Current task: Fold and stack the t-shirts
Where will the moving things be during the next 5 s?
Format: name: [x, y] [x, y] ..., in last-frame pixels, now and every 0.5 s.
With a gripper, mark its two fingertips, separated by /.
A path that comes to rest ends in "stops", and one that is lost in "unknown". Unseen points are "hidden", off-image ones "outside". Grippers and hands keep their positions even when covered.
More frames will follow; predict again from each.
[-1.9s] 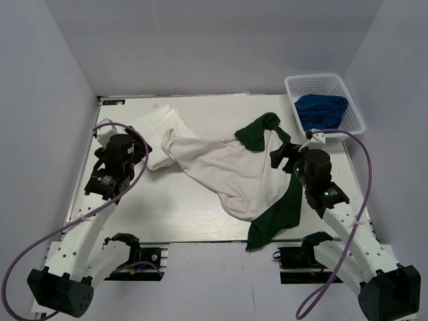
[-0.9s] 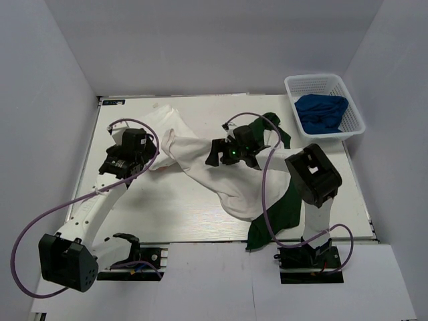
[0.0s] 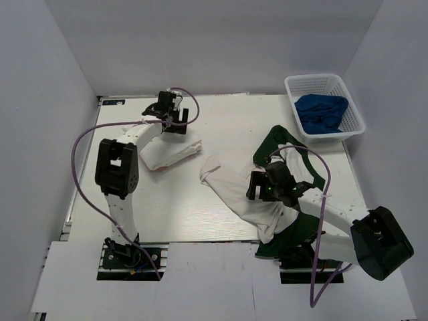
stack of folded shirts with white top: [163, 138] [162, 135] [138, 130] [122, 122] [118, 119] stops
robot's left gripper: [163, 127]/[182, 130] [162, 125]/[181, 130] [132, 120]/[151, 118] [113, 113]/[131, 108] [111, 108]/[129, 103] [130, 83]/[152, 77] [184, 171]/[203, 170] [153, 140]/[173, 135] [105, 130]/[122, 119] [104, 132]/[119, 120] [105, 134]/[118, 120]
robot's right gripper: [247, 194]/[266, 195] [247, 192]/[266, 192] [247, 185]/[266, 184] [242, 175]/[261, 174] [239, 168]/[258, 167] [249, 170]/[269, 173] [260, 193]/[280, 197] [258, 191]/[277, 193] [255, 189]/[275, 190] [254, 185]/[274, 186] [255, 183]/[275, 184]

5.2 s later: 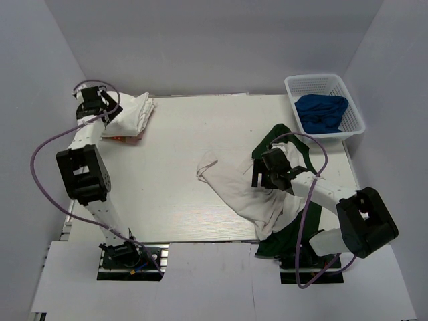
white t-shirt with green sleeves: [268, 192] [268, 192] [268, 192] [268, 192] [268, 192] [268, 192] [268, 192] [266, 190] [256, 176] [236, 147] [229, 163]
stack of folded shirts with white top: [121, 118] [121, 118] [119, 117] [116, 115] stops
robot's left gripper: [102, 125]/[117, 111] [112, 98]/[130, 94] [120, 116]/[137, 117] [116, 111]/[134, 111] [111, 100]/[130, 98] [176, 139]/[194, 138] [196, 159]/[213, 160] [200, 159]/[200, 159] [179, 129]/[179, 129] [116, 109]/[116, 109] [116, 102]/[116, 102]
robot's right gripper: [254, 182]/[274, 183] [253, 182]/[272, 183] [251, 181]/[271, 182] [250, 179]/[270, 180] [250, 171]/[269, 172] [268, 168]/[289, 173] [266, 151]/[286, 155] [268, 141]/[269, 141] [289, 118]/[289, 118] [349, 100]/[349, 100] [349, 84]/[349, 84]

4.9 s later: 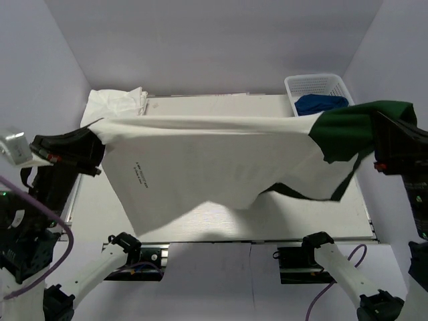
white t-shirt with green sleeves: [231, 159] [222, 181] [218, 181] [218, 181] [218, 181] [218, 180] [218, 180] [216, 175] [216, 175] [216, 175] [218, 164]
robot's left gripper: [107, 115]/[107, 115] [155, 111]/[157, 110] [141, 137]/[160, 129] [152, 165]/[171, 156] [155, 170]/[174, 161] [155, 174]/[174, 166] [156, 175]/[175, 167] [153, 173]/[171, 165] [150, 179]/[169, 170] stops
robot's right gripper: [376, 104]/[376, 104] [270, 104]/[271, 104] [251, 129]/[269, 129] [257, 177]/[276, 179] [248, 128]/[268, 133] [250, 144]/[262, 144] [258, 135]/[258, 135] [244, 93]/[262, 93] [248, 113]/[266, 111] [240, 129]/[257, 129] [251, 94]/[267, 98]

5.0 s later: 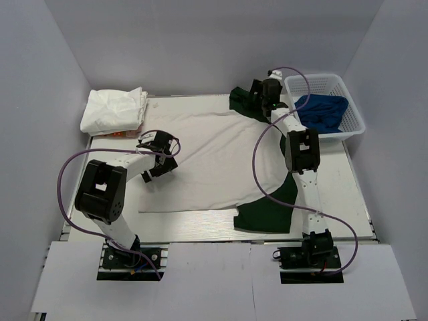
white t-shirt with green sleeves: [218, 164] [218, 164] [218, 165] [218, 156] [217, 148] [217, 148] [217, 147] [216, 143] [212, 134] stops
robot's left gripper: [150, 180]/[168, 171] [147, 177]/[166, 167] [152, 157]/[171, 148] [152, 144]/[168, 136] [151, 136]/[169, 128] [142, 167]/[160, 155] [137, 172]/[155, 159] [137, 173]/[155, 160] [138, 178]/[156, 166] [139, 178]/[156, 166] [137, 181]/[154, 169]
robot's right gripper: [251, 94]/[267, 98] [253, 88]/[271, 90] [257, 159]/[276, 161] [255, 142]/[273, 146] [256, 145]/[275, 145] [252, 202]/[272, 196] [263, 203]/[264, 202] [256, 173]/[256, 173] [251, 125]/[256, 122] [248, 143]/[266, 136] [253, 134]/[271, 135]

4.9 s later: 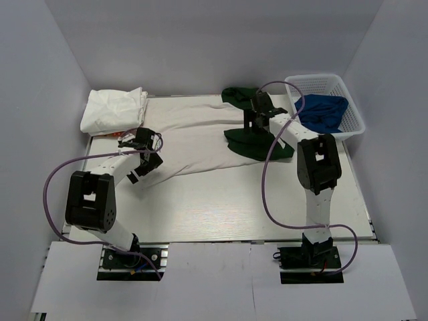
white t-shirt with green sleeves: [212, 134] [212, 134] [212, 134] [212, 134] [212, 135] [216, 141] [219, 152] [219, 152] [219, 153] [219, 154] [219, 158]
robot's left gripper: [137, 180]/[154, 167] [137, 183]/[154, 171] [137, 184]/[154, 172] [137, 184]/[154, 172] [137, 184]/[154, 171] [138, 178]/[155, 165] [139, 180]/[155, 167] [136, 191]/[152, 177] [143, 202]/[149, 195] [144, 197]/[144, 197] [141, 201]/[141, 201]
robot's right gripper: [250, 132]/[268, 132] [251, 139]/[267, 140] [251, 139]/[265, 140] [256, 135]/[261, 136] [260, 137]/[260, 137] [276, 188]/[276, 188] [276, 206]/[296, 215] [262, 193]/[281, 195] [253, 210]/[272, 206] [253, 221]/[271, 217] [267, 229]/[267, 229]

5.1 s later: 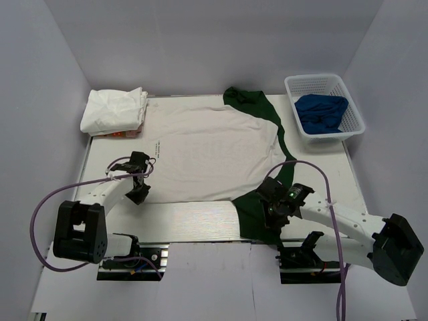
white t-shirt with green sleeves: [219, 159] [217, 148] [216, 141] [216, 138] stops
robot's left gripper: [141, 201]/[141, 201] [144, 176]/[144, 176] [144, 159]/[144, 159] [140, 161]/[150, 147] [133, 161]/[146, 144] [141, 171]/[156, 156] [140, 168]/[154, 153] [143, 165]/[158, 151] [146, 173]/[161, 160] stops
robot's right gripper: [267, 229]/[267, 229] [262, 181]/[262, 181] [261, 144]/[261, 144] [253, 123]/[259, 123] [249, 154]/[267, 154] [233, 153]/[249, 154] [213, 119]/[229, 119] [238, 133]/[256, 134] [245, 142]/[262, 145] [249, 135]/[249, 135] [251, 110]/[252, 110]

